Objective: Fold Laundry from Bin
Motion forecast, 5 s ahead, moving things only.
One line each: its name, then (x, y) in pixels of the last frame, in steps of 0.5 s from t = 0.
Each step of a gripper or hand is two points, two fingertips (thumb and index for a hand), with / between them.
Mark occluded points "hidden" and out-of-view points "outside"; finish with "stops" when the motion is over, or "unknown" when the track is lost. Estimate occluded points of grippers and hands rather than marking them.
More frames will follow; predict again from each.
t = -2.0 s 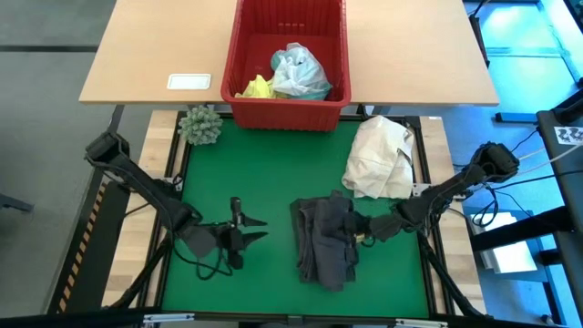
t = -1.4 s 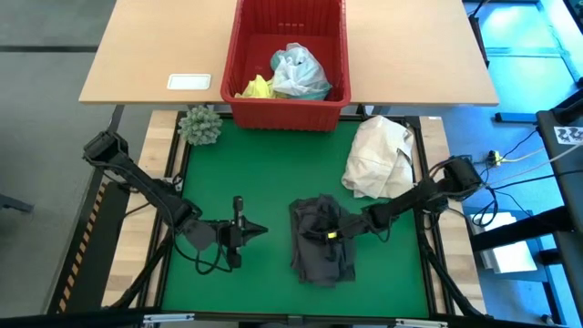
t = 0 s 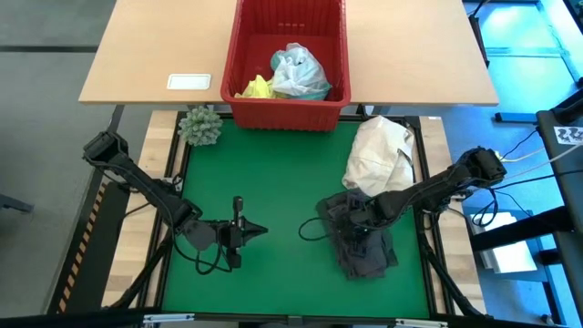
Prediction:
dark gray folded shorts: (358, 234) (357, 236) (359, 236) (366, 241) (375, 248) (375, 251) (382, 255) (386, 257) (394, 258) stops
robot's left gripper: (268, 231)/(268, 231) (268, 231)/(268, 231) (268, 231)/(268, 231) (268, 231)/(268, 231) (268, 231)/(268, 231) (268, 230)/(268, 231) (268, 230)/(268, 231) (268, 230)/(268, 231) (268, 230)/(268, 231) (269, 224)/(269, 224) (272, 186)/(272, 186)
robot's right gripper: (350, 237)/(350, 237) (336, 241)/(336, 241) (326, 221)/(326, 221) (327, 210)/(327, 210) (347, 216)/(347, 216) (335, 237)/(335, 237) (362, 243)/(362, 243) (345, 259)/(345, 259) (370, 267)/(370, 267) (317, 265)/(317, 265) (286, 225)/(286, 225)

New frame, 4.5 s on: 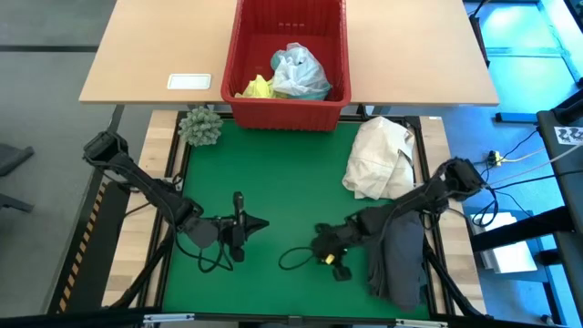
red plastic bin: (288, 57) (288, 57) (288, 57) (288, 57) (288, 57) (288, 57) (289, 59) (286, 64) (297, 78) (306, 93) (306, 93)
turquoise shorts with white lining: (300, 75) (300, 75) (300, 75) (300, 75) (300, 75) (300, 75) (300, 75) (298, 78) (306, 97) (317, 113) (317, 114)
yellow garment: (264, 90) (264, 90) (264, 90) (264, 90) (264, 90) (264, 90) (266, 91) (266, 95) (276, 112) (284, 127) (284, 127)
hand on the left: outside outside outside outside (201, 325)/(204, 310) (203, 321)/(209, 302) (205, 318)/(216, 294) (219, 326)/(223, 315) outside outside outside
robot's left gripper: (269, 224)/(269, 224) (272, 186)/(272, 186) (273, 147)/(273, 147) (266, 107)/(266, 107) (269, 96)/(269, 98) (268, 91)/(271, 102) (272, 96)/(273, 107) (270, 117)/(270, 122) (273, 140)/(273, 145) (279, 157)/(278, 162) (279, 156)/(278, 161)
robot's right gripper: (317, 265)/(317, 265) (286, 225)/(286, 225) (285, 176)/(285, 176) (295, 141)/(295, 140) (299, 126)/(299, 126) (308, 109)/(308, 109) (313, 112)/(313, 112) (318, 104)/(321, 98) (320, 103)/(328, 91) (323, 110)/(331, 100) (320, 111)/(325, 103)

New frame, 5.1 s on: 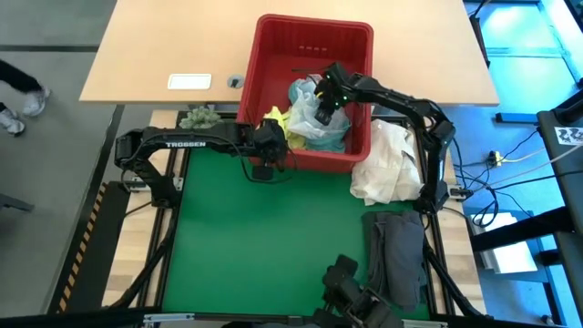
red plastic bin: (306, 93) (308, 90) (299, 70) (287, 58) stops
turquoise shorts with white lining: (317, 114) (314, 108) (321, 89) (324, 97) (323, 147) (325, 233) (311, 174) (314, 190) (316, 211) (314, 215) (313, 217)
yellow garment: (284, 127) (283, 125) (281, 101) (277, 88) stops
robot's left gripper: (279, 154)/(278, 159) (282, 144)/(282, 149) (277, 115)/(277, 120) (271, 98)/(271, 103) (271, 91)/(272, 101) (272, 81)/(275, 94) (269, 115)/(270, 132) (279, 155)/(281, 168) (278, 182)/(279, 195) (279, 190)/(279, 202) (277, 199)/(275, 210)
robot's right gripper: (319, 108)/(321, 104) (315, 70)/(315, 70) (342, 66)/(342, 66) (335, 116)/(335, 116) (342, 149)/(342, 149) (333, 159)/(333, 159) (324, 144)/(324, 144) (326, 146)/(326, 146) (321, 155)/(321, 155) (315, 163)/(315, 163) (314, 165)/(314, 165)

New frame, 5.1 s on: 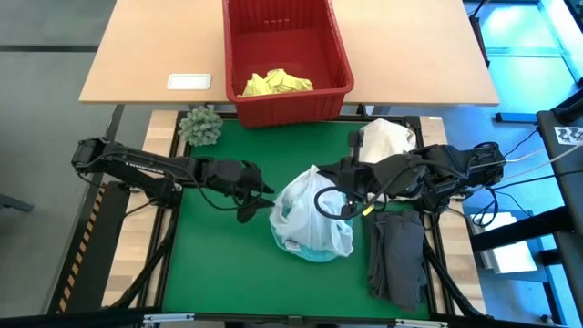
turquoise shorts with white lining: (312, 218) (312, 220) (312, 220) (312, 219) (310, 216) (307, 210) (305, 183) (304, 186) (303, 189) stops
robot's left gripper: (275, 194)/(275, 206) (268, 196)/(269, 207) (280, 205)/(280, 216) (285, 197)/(285, 205) (285, 182)/(285, 182) (270, 167)/(270, 167) (264, 163)/(264, 163) (254, 159)/(254, 159) (254, 157)/(254, 157) (260, 154)/(260, 154) (259, 151)/(259, 151)
robot's right gripper: (314, 169)/(314, 169) (313, 173)/(313, 173) (313, 173)/(313, 173) (313, 173)/(313, 173) (310, 186)/(310, 186) (313, 163)/(313, 163) (337, 130)/(337, 130) (328, 140)/(328, 140) (296, 169)/(296, 169) (296, 186)/(296, 186) (304, 203)/(305, 190)

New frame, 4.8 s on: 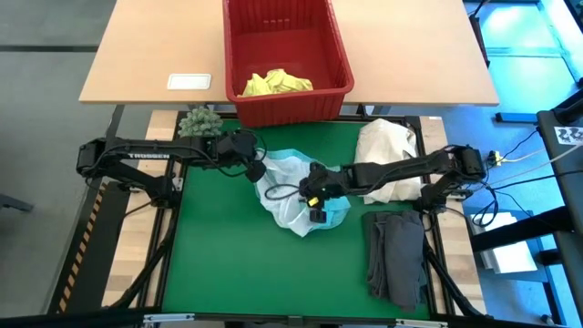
turquoise shorts with white lining: (302, 191) (302, 191) (302, 192) (302, 188) (302, 181) (298, 182) (296, 183) (295, 183) (295, 179) (294, 173) (292, 163)
robot's left gripper: (259, 152)/(259, 152) (259, 152)/(259, 152) (259, 151)/(259, 151) (258, 149)/(258, 149) (261, 149)/(261, 149) (247, 153)/(250, 161) (242, 163)/(245, 172) (239, 166)/(242, 175) (240, 169)/(243, 176) (248, 164)/(248, 165) (234, 125)/(234, 125)
robot's right gripper: (300, 201)/(300, 194) (314, 205)/(321, 192) (315, 211)/(325, 201) (329, 205)/(335, 198) (335, 183)/(335, 183) (336, 176)/(336, 176) (336, 176)/(336, 176) (335, 177)/(335, 177) (334, 178)/(334, 178) (336, 175)/(336, 175) (347, 146)/(347, 146)

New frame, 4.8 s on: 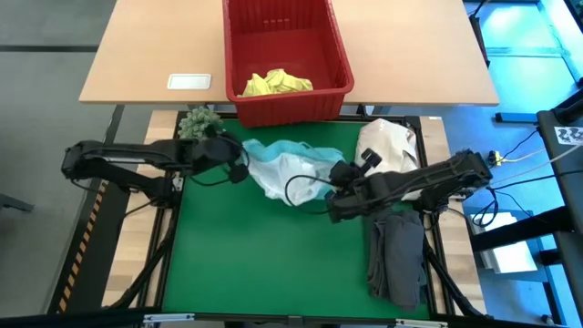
turquoise shorts with white lining: (293, 169) (291, 155) (289, 140) (287, 126) (287, 151) (286, 170) (284, 169) (286, 178) (289, 186) (289, 193) (289, 200)
robot's left gripper: (247, 144)/(247, 144) (220, 114)/(220, 114) (200, 95)/(200, 95) (202, 85)/(202, 85) (218, 112)/(218, 112) (223, 137)/(223, 137) (218, 124)/(218, 124) (218, 110)/(218, 110) (246, 174)/(246, 174) (232, 225)/(232, 226) (226, 239)/(225, 250)
robot's right gripper: (341, 162)/(341, 162) (353, 131)/(353, 131) (363, 114)/(363, 114) (370, 105)/(370, 105) (354, 137)/(354, 137) (360, 152)/(360, 152) (355, 133)/(355, 133) (364, 123)/(364, 123) (347, 189)/(347, 189) (341, 233)/(341, 231) (338, 242)/(337, 228)

